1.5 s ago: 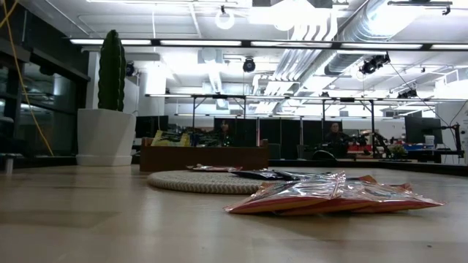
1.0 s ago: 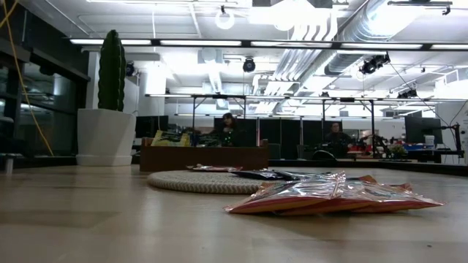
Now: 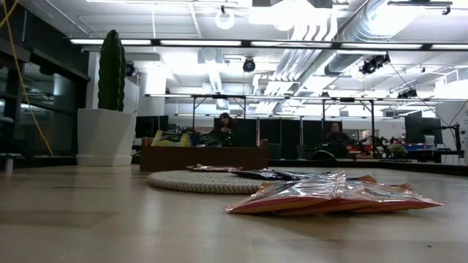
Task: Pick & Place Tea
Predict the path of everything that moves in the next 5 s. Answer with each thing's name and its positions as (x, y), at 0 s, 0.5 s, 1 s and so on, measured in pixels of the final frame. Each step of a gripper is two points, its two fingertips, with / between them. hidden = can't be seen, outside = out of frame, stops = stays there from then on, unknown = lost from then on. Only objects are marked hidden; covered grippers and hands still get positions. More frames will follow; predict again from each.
black tea packet: hidden hidden hidden (222, 42) (211, 94) (209, 110) (207, 125) (206, 140) (207, 148) stops
robot's left gripper: outside outside outside (228, 40)/(228, 40) (215, 91)/(215, 91) (218, 122)/(218, 122) (215, 129)/(215, 129) (211, 133)/(212, 130) (221, 114)/(222, 106) (219, 106)/(217, 100) (216, 111)/(213, 105)
robot's right gripper: outside outside outside outside outside outside outside outside outside (307, 19)/(310, 32) (293, 62)/(294, 73)

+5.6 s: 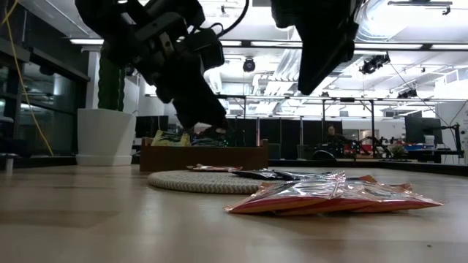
black tea packet: (307, 177) (307, 177) (307, 177) (309, 176) (316, 175) (318, 175) (319, 175) stops
robot's left gripper: (226, 125)/(223, 116) (226, 125)/(223, 116) (225, 131)/(222, 122) (223, 132)/(220, 124) (222, 136)/(219, 128) (218, 154)/(217, 145) (231, 160)/(236, 139) (234, 159)/(242, 136) (248, 167)/(258, 142) (240, 174)/(251, 151) (240, 173)/(253, 148)
robot's right gripper: (304, 91)/(307, 94) (270, 123)/(270, 123) (270, 136)/(270, 136) (259, 159)/(259, 159) (273, 186)/(273, 186) (282, 196)/(282, 196) (283, 197)/(283, 197) (286, 198)/(286, 198) (287, 199)/(287, 199) (287, 199)/(287, 199) (281, 195)/(281, 195)

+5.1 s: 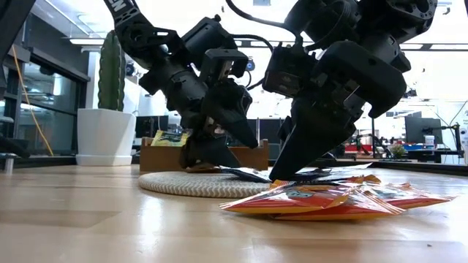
black tea packet: (256, 175) (260, 167) (257, 173) (257, 173) (258, 171) (260, 168) (261, 167) (262, 167) (265, 165) (261, 147) (244, 111)
black tea packet: (322, 175) (322, 175) (322, 175) (321, 175) (320, 176) (317, 177) (317, 177) (316, 177) (312, 179) stops
robot's left gripper: (241, 172)/(254, 146) (256, 159)/(269, 133) (245, 168)/(258, 144) (246, 167)/(260, 144) (251, 164)/(265, 140) (254, 159)/(262, 147) (259, 155)/(259, 155) (258, 156)/(258, 156) (258, 157)/(258, 157) (264, 131)/(264, 131) (244, 85)/(244, 85)
robot's right gripper: (280, 195)/(280, 195) (279, 194)/(279, 194) (276, 192)/(276, 192) (271, 188)/(271, 188) (268, 186)/(268, 186) (263, 181)/(263, 181) (263, 181)/(263, 181) (265, 179)/(265, 179) (284, 129)/(283, 131) (357, 88)/(356, 90) (368, 79)/(368, 80)

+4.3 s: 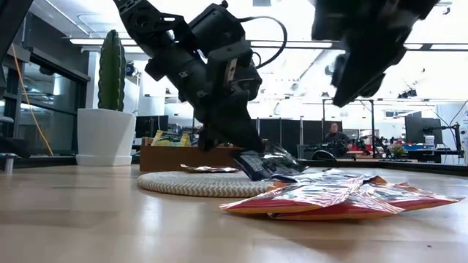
black tea packet: (268, 161) (250, 125) (233, 89) (215, 76) (207, 97) (207, 117) (210, 129) (214, 137) (217, 141) stops
robot's left gripper: (261, 151)/(261, 151) (251, 103)/(251, 103) (225, 70)/(225, 70) (208, 65)/(208, 65) (199, 92)/(199, 92) (202, 110)/(202, 110) (205, 126)/(205, 126) (209, 134)/(209, 134) (211, 131)/(214, 127) (211, 124)/(216, 117) (209, 125)/(214, 118)
robot's right gripper: (336, 107)/(335, 108) (368, 79)/(368, 80) (368, 79)/(368, 79) (363, 78)/(363, 79) (355, 76)/(355, 76) (351, 77)/(351, 77) stops

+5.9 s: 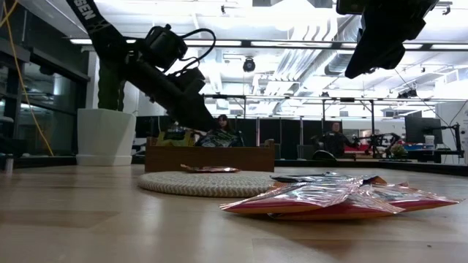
robot's left gripper: (212, 130)/(218, 127) (213, 132)/(218, 128) (215, 131)/(216, 130) (218, 126)/(218, 126) (215, 126)/(215, 126) (205, 124)/(205, 124) (209, 125)/(209, 125) (207, 132)/(207, 132) (205, 132)/(211, 128) (222, 93)/(226, 88) (228, 86)/(227, 79)

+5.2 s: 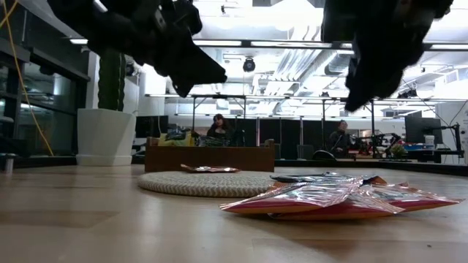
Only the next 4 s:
black tea packet: (312, 178) (312, 178) (312, 178) (316, 179) (321, 179) (325, 180) stops
robot's left gripper: (226, 78)/(224, 73) (215, 79)/(215, 79) (256, 108)/(256, 108) (293, 122)/(293, 122) (290, 170)/(290, 170) (284, 182)/(284, 182) (289, 162)/(289, 162) (313, 147)/(313, 147) (305, 185)/(305, 185)
robot's right gripper: (348, 109)/(348, 109) (362, 124)/(363, 125) (365, 114)/(365, 114) (364, 114)/(364, 115) (362, 116)/(362, 116) (367, 112)/(367, 114) (371, 109)/(379, 129) (368, 110)/(378, 132) (370, 112)/(379, 134)

